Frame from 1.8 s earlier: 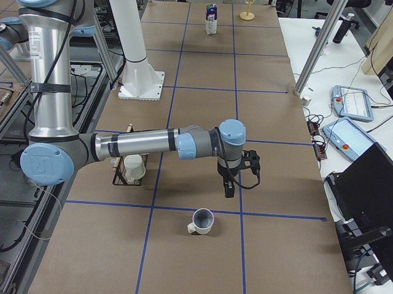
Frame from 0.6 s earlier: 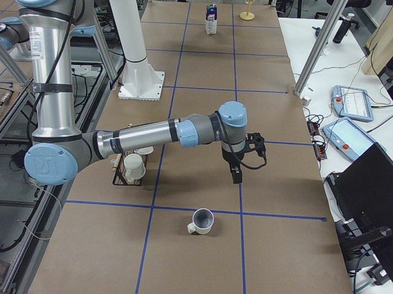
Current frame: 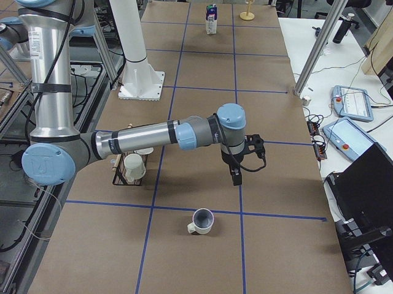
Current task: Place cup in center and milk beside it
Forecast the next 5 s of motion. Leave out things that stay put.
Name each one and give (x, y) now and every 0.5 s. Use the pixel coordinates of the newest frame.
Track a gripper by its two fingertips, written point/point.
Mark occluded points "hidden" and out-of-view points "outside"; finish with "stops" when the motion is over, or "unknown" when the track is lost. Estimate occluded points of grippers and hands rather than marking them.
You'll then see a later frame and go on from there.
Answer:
white mug with dark interior: (202, 222) (202, 222) (202, 222) (208, 213) (220, 195) (232, 177) (237, 150) (231, 109) (221, 93) (209, 84) (207, 82)
right gripper: (238, 185)/(238, 181) (226, 196)/(226, 192) (214, 206)/(214, 203) (212, 203)/(212, 200) (223, 186)/(223, 183) (233, 169)/(233, 166) (236, 142)/(236, 139) (232, 102)/(232, 100) (222, 86)/(222, 83) (210, 76)/(210, 74) (212, 73)/(212, 70)

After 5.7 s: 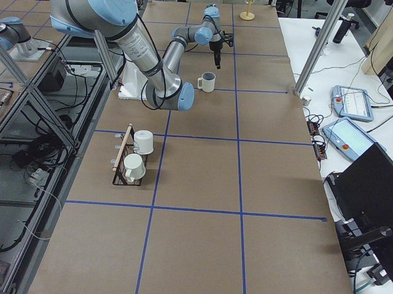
right gripper: (219, 69)/(219, 67) (242, 97)/(243, 95) (263, 127)/(266, 123) (250, 164)/(253, 161) (236, 202)/(240, 199) (229, 220)/(234, 217) (229, 221)/(233, 219) (228, 222)/(233, 220) stops

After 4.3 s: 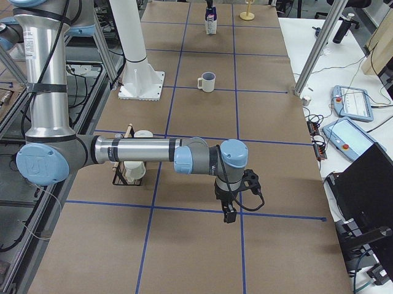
blue and white milk carton: (211, 20) (214, 21) (217, 22) (220, 29) (220, 43) (214, 56) (211, 65) (209, 66) stops
left gripper: (210, 9)/(210, 6) (213, 9)/(213, 6) (216, 9)/(216, 7) (220, 15)/(220, 13) (221, 29)/(221, 26) (215, 43)/(215, 41) (211, 52)/(211, 49) (210, 53)/(210, 50) (211, 50)/(211, 47) (222, 33)/(222, 31) outside

